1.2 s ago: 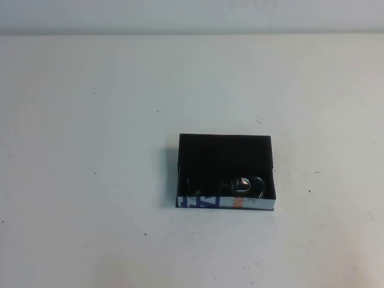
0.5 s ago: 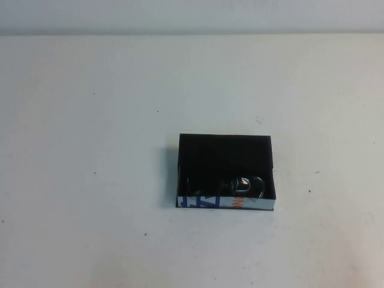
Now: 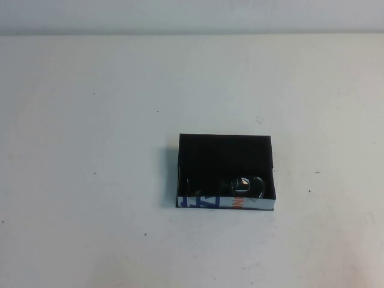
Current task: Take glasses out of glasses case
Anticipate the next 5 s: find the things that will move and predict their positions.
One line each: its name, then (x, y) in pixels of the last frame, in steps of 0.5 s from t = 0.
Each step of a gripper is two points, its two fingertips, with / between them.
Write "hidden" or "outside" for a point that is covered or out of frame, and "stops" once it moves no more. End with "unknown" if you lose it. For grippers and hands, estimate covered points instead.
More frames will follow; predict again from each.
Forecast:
black-framed glasses: (226, 188) (226, 188) (226, 188) (226, 189) (227, 191) (227, 194) (227, 194) (228, 181) (243, 157) (310, 135) (362, 209)
robot's right gripper: outside outside outside (328, 153)/(328, 153) (241, 166)/(240, 154) (230, 194)/(228, 176) (226, 196)/(225, 178) (225, 194)/(225, 184) (223, 149)/(223, 147) (334, 143)/(336, 143) (365, 208)/(367, 208)

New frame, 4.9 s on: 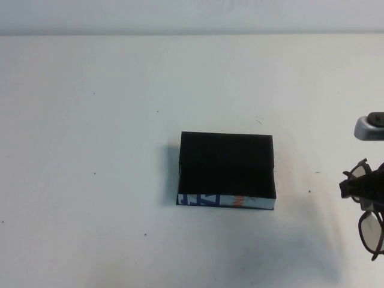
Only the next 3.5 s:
black-framed glasses: (367, 209) (341, 209) (334, 211) stops
robot's right gripper: (372, 208)/(374, 208) (341, 208)/(344, 208) (341, 177)/(357, 179) outside outside outside outside outside

